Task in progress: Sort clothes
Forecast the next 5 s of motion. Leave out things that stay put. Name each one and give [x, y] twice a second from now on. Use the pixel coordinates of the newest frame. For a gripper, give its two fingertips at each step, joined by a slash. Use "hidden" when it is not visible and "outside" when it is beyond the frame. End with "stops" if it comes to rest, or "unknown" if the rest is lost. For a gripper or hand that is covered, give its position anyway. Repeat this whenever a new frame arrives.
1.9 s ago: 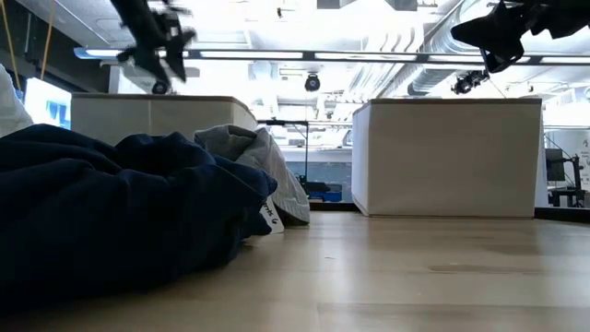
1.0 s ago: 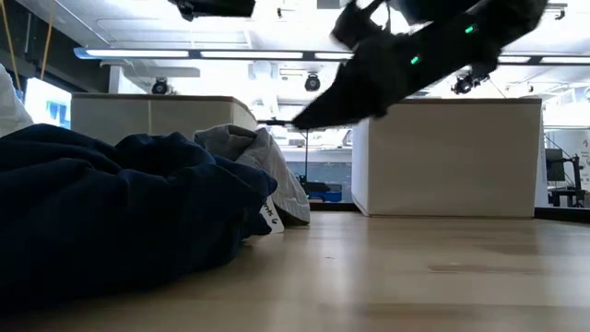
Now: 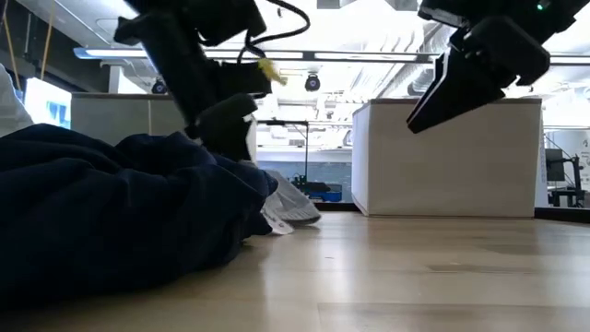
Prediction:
light gray striped shorts: [260, 192] [275, 73] [218, 15] hidden hidden hidden hidden hidden hidden hidden hidden
dark gray garment: hidden [263, 198] [263, 198] [263, 198] [263, 198] [263, 198] [263, 198] [263, 198] [275, 202] [252, 172] [230, 141]
robot's left gripper: [248, 180]/[253, 182] [297, 56]/[297, 55] outside [198, 110]/[198, 110] [176, 175]/[178, 176] [202, 92]/[209, 87] [249, 34]/[250, 30] [254, 165]/[259, 166] [258, 235]/[261, 237] [314, 15]/[314, 14] outside

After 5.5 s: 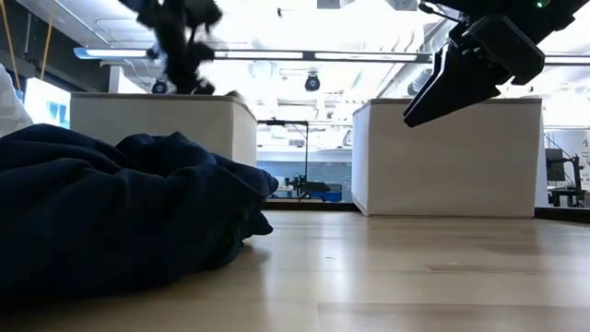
dark gray garment: [207, 111] hidden hidden hidden hidden hidden [197, 74] [174, 97] hidden hidden hidden
robot's left gripper: [188, 100]/[188, 100] [159, 166]/[159, 167] [164, 110]/[173, 114] [204, 134]/[209, 134] [200, 174]/[200, 174] [236, 44]/[236, 44] [207, 27]/[207, 27] [162, 60]/[162, 60] [189, 129]/[196, 130] [183, 86]/[196, 82] [180, 176]/[182, 176]
robot's right gripper: [406, 122]/[404, 116] [406, 123]/[405, 116] [405, 122]/[404, 116] [404, 121]/[403, 115] [404, 120]/[403, 115] [401, 118]/[401, 113] [346, 85]/[338, 90] [341, 107]/[335, 108] [356, 120]/[349, 121] stops

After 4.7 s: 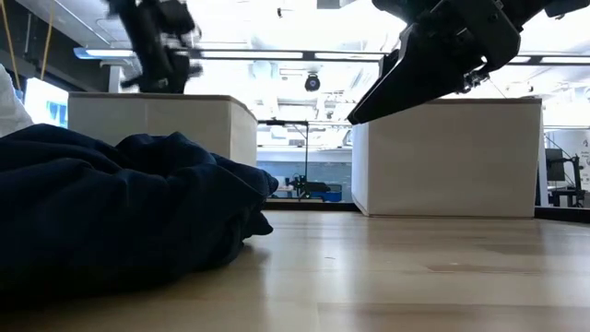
navy blue garment: [120, 214] [120, 214] [120, 214] [119, 216] [122, 222] [201, 184] [328, 115] [429, 61] [425, 63] hidden hidden
robot's left gripper: [172, 118]/[181, 117] [181, 170]/[182, 170] [189, 77]/[195, 74] [180, 62]/[185, 59] [189, 89]/[194, 85] [187, 70]/[192, 66] [216, 18]/[220, 12] [274, 42]/[279, 37] [283, 52]/[289, 46] stops
robot's right gripper: [356, 119]/[349, 121] [354, 120]/[347, 121] [314, 64]/[303, 81] [179, 104]/[170, 120] [158, 224]/[155, 227] [255, 168]/[255, 168] [388, 31]/[388, 31] outside [414, 44]/[415, 44] [415, 166]/[415, 166] [422, 189]/[426, 187]

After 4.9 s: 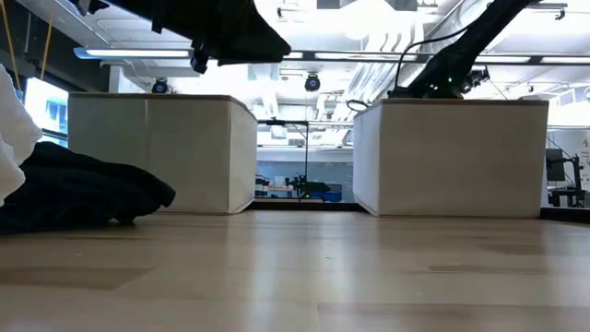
dark shorts with white drawstring: [70, 198] [70, 198] [70, 198] [70, 198] [70, 199] [69, 202] [86, 187] [166, 107] [181, 87] [142, 152] [148, 192]
black garment with white label: [94, 172] [94, 172] [94, 172] [94, 172] [93, 173] [91, 176] [107, 157] [179, 59] [219, 15] [214, 75] [214, 126]
robot's left gripper: [282, 55]/[288, 49] [282, 57]/[288, 51] [281, 58]/[287, 53] outside [104, 23]/[102, 15] [52, 148]/[64, 153] [54, 219]/[57, 220] [195, 34]/[196, 33] outside [227, 57]/[228, 54] [222, 154]/[222, 154]
robot's right gripper: [422, 193]/[424, 192] [413, 126]/[423, 126] [407, 42]/[411, 52] [420, 17]/[415, 33] [418, 7]/[405, 28] [414, 11]/[401, 32] [413, 11]/[401, 32] [412, 13]/[400, 34] [412, 18]/[401, 38] [413, 20]/[401, 41] [413, 26]/[402, 46]

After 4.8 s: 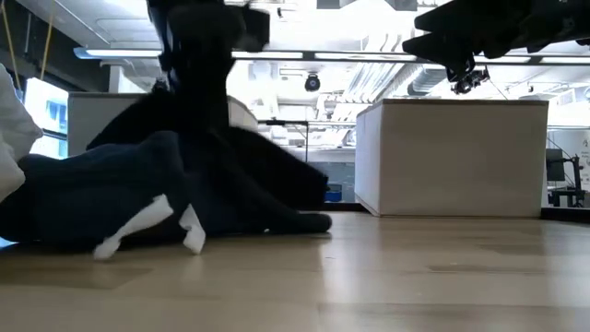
dark shorts with white drawstring: [147, 193] [149, 192] [149, 191] [149, 191] [149, 191] [149, 191] [149, 191] [148, 195] [150, 191] [182, 128] [212, 61]
black garment with white label: [217, 152] [211, 86] [199, 50] [177, 101] hidden hidden hidden hidden hidden hidden hidden
robot's left gripper: [222, 138]/[225, 137] [244, 70]/[244, 70] [202, 0]/[202, 0] [184, 131]/[184, 131] [187, 152]/[194, 152] [199, 87]/[211, 83] [258, 17]/[260, 6] [243, 153]/[249, 156] [223, 239]/[229, 250] [260, 68]/[261, 68] outside
robot's right gripper: [413, 26]/[402, 46] [413, 26]/[402, 46] [410, 30]/[401, 49] [410, 32]/[401, 51] stops

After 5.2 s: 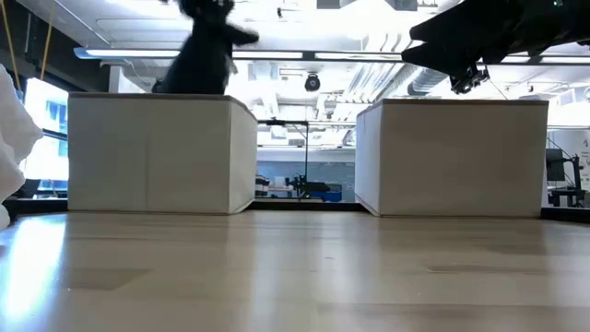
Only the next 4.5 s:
white garment: [11, 143] [11, 143] [11, 143] [11, 143] [11, 143] [11, 143] [11, 143] [11, 143] [18, 155] [70, 139]
small black garment: [7, 205] [7, 205] [7, 205] [7, 205] [7, 205] [7, 205] [7, 205] [7, 205] [53, 200] [169, 78]
robot's left gripper: [217, 28]/[217, 28] [191, 163]/[191, 163] [194, 160]/[197, 161] [182, 69]/[193, 67] [191, 22]/[193, 18] [82, 88]/[78, 87] outside outside outside [129, 54]/[130, 54]

